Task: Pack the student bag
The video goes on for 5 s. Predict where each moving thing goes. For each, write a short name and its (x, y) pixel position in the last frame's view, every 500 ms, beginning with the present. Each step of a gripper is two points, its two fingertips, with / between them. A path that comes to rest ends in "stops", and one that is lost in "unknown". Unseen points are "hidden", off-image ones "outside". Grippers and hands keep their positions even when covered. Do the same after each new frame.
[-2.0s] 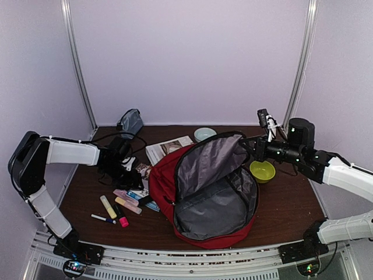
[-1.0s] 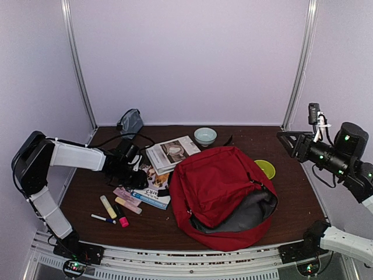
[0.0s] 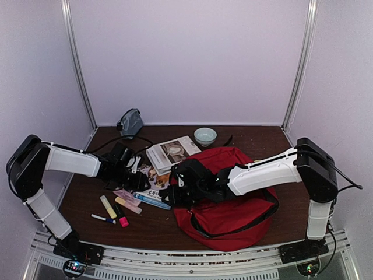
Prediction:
book with dogs on the cover: (157, 186) (161, 183) (160, 181) (146, 171) (133, 135) (153, 113) (168, 109) (190, 115) (226, 107) (250, 122) (264, 131)
pink illustrated paperback: (136, 184) (140, 183) (143, 183) stops
robot's left gripper: (141, 187)/(150, 188) (145, 188)/(155, 188) (151, 188)/(156, 186) (143, 186)/(144, 186) (113, 146)/(114, 146) (144, 133)/(144, 134) (159, 133)/(159, 134) (174, 138)/(174, 139) (172, 131)/(181, 138) (236, 199)/(237, 218) (238, 209)/(232, 235)
robot's right gripper: (163, 199)/(172, 200) (171, 195)/(180, 197) (166, 194)/(174, 195) (168, 192)/(177, 193) (170, 154)/(179, 147) (173, 137)/(180, 131) (187, 133)/(187, 133) (207, 117)/(207, 117) (253, 101)/(254, 101) (275, 124)/(275, 124) (275, 126)/(276, 126)

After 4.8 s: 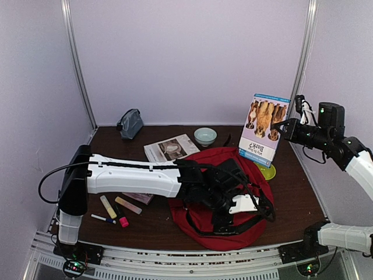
red backpack: (221, 197) (221, 197) (217, 195) (215, 193) stops
book with dogs on the cover: (263, 130) (265, 132) (266, 125) (238, 190) (229, 201) (225, 205) stops
robot's left gripper: (240, 208)/(237, 234) (234, 204)/(232, 220) (210, 151)/(211, 152) (200, 138)/(200, 139) (207, 138)/(207, 139) (215, 145)/(216, 146) (214, 147)/(214, 147) (212, 146)/(213, 146) (214, 148)/(214, 148) (210, 147)/(210, 148) (205, 148)/(205, 148)
robot's right gripper: (275, 126)/(276, 126) (276, 127)/(277, 128) (281, 120)/(282, 120) (258, 175)/(258, 175) (239, 209)/(240, 209) (231, 170)/(242, 173) (237, 207)/(244, 203) (234, 232)/(240, 227) (221, 217)/(230, 208) (217, 237)/(222, 218) (231, 234)/(228, 216)

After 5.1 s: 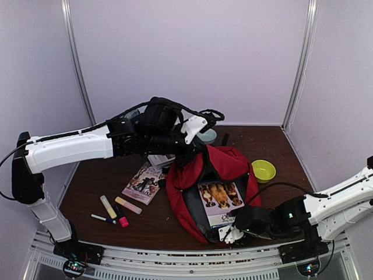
book with dogs on the cover: (224, 206) (222, 200) (213, 176) (213, 175) hidden hidden hidden hidden hidden hidden hidden
pink illustrated paperback: (145, 183) (145, 183) (145, 183) (145, 183) (145, 183) (145, 183) (144, 182) (142, 181) (137, 177) (136, 174) (153, 136)
white book with coffee cup cover: (172, 150) (172, 150) (171, 149) (171, 149) (171, 149) (171, 149) (171, 149) (168, 148) (161, 146) stops
robot's left gripper: (205, 148)/(206, 148) (206, 149)/(207, 149) (214, 156)/(214, 157) (206, 149)/(212, 163) (137, 155)/(153, 161) (119, 184)/(135, 182) (126, 183)/(140, 180) (127, 184)/(137, 180) (122, 186)/(133, 182) (118, 168)/(130, 165) (125, 151)/(132, 154)
robot's right gripper: (231, 232)/(228, 215) (227, 224)/(224, 214) (211, 196)/(210, 188) (209, 206)/(210, 187) (185, 196)/(192, 174) (146, 180)/(157, 177) (152, 191)/(161, 192) (144, 187)/(153, 190) (142, 182)/(143, 183) (144, 179)/(145, 179) (165, 145)/(166, 145)

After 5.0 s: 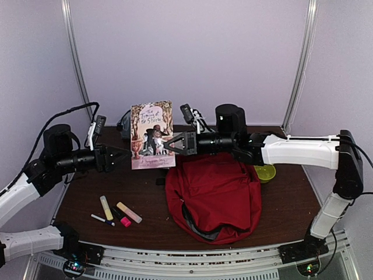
pink illustrated paperback: (153, 136) (159, 133) (171, 134) (192, 144) (213, 154) (226, 164) (238, 156) (259, 148) (267, 150) (268, 147) (261, 153)
robot's left gripper: (124, 151)/(131, 154) (149, 146)/(149, 147) (159, 169)/(159, 170) (164, 185)/(164, 186) (165, 163)/(171, 189) (169, 146)/(178, 173) (167, 145)/(176, 171) (217, 186)/(218, 214) (217, 206)/(213, 231) (214, 196)/(214, 197) (206, 151)/(206, 151)
robot's right gripper: (164, 146)/(165, 146) (171, 143)/(171, 142) (214, 145)/(221, 131) (201, 173)/(201, 157) (216, 153)/(216, 153) (234, 159)/(235, 160) (242, 153)/(242, 154) (275, 147)/(276, 148) (279, 150)/(279, 150) stops

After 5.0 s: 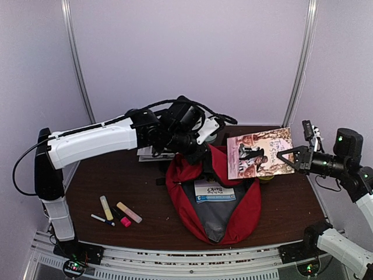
red backpack: (213, 192) (213, 191) (216, 191) (224, 192) (228, 192) (231, 197) stops
book with dogs on the cover: (213, 178) (213, 178) (214, 180) (217, 185) hidden hidden hidden hidden hidden hidden hidden
pink illustrated paperback: (261, 153) (230, 198) (230, 183) (228, 182) (228, 187) hidden hidden hidden hidden hidden hidden
white book with coffee cup cover: (161, 146) (161, 146) (161, 147) (161, 147) (160, 147) (160, 147) (160, 147) (160, 147) (160, 146) (158, 135) (161, 123)
robot's left gripper: (206, 150)/(206, 151) (206, 147)/(207, 148) (220, 155)/(221, 155) (236, 153)/(236, 154) (227, 149)/(227, 149) (220, 150)/(230, 167) (139, 126)/(150, 127) (130, 154)/(142, 149) (139, 153)/(146, 148) (141, 146)/(141, 146) (135, 130)/(135, 130)
robot's right gripper: (277, 155)/(277, 155) (248, 194)/(248, 194) (249, 171)/(249, 172) (244, 168)/(246, 173) (246, 174)/(257, 178) (258, 151)/(272, 152) (211, 117)/(225, 118) (175, 143)/(186, 145) (174, 147)/(183, 150) (178, 144)/(182, 147) (172, 132)/(183, 137)

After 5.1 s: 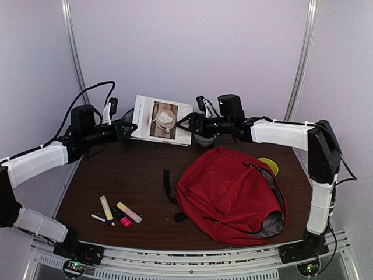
red backpack: (231, 197) (231, 197) (231, 197) (231, 197) (231, 197) (231, 197) (231, 197) (231, 197) (195, 187) (158, 178) (157, 178)
white book with coffee cup cover: (163, 120) (171, 106) (184, 109) (186, 110) (195, 105) (199, 107) (233, 102) (255, 111) (253, 119) (246, 126) (245, 128)
robot's left gripper: (136, 127)/(136, 127) (133, 115)/(133, 115) (146, 116)/(146, 117) (145, 116)/(145, 116) (148, 110)/(148, 110) (151, 112)/(152, 113) (161, 131)/(174, 137) (188, 176)/(202, 185) (156, 166)/(156, 166) (162, 146)/(173, 165) (162, 176)/(164, 197)
robot's right gripper: (178, 124)/(190, 130) (213, 115)/(215, 109) (221, 115)/(221, 111) (232, 117)/(234, 112) (223, 118)/(220, 111) (225, 112)/(224, 111) (253, 104)/(254, 104) (270, 113)/(274, 115) (266, 117)/(271, 119) (259, 125)/(263, 126) (256, 130)/(260, 131)

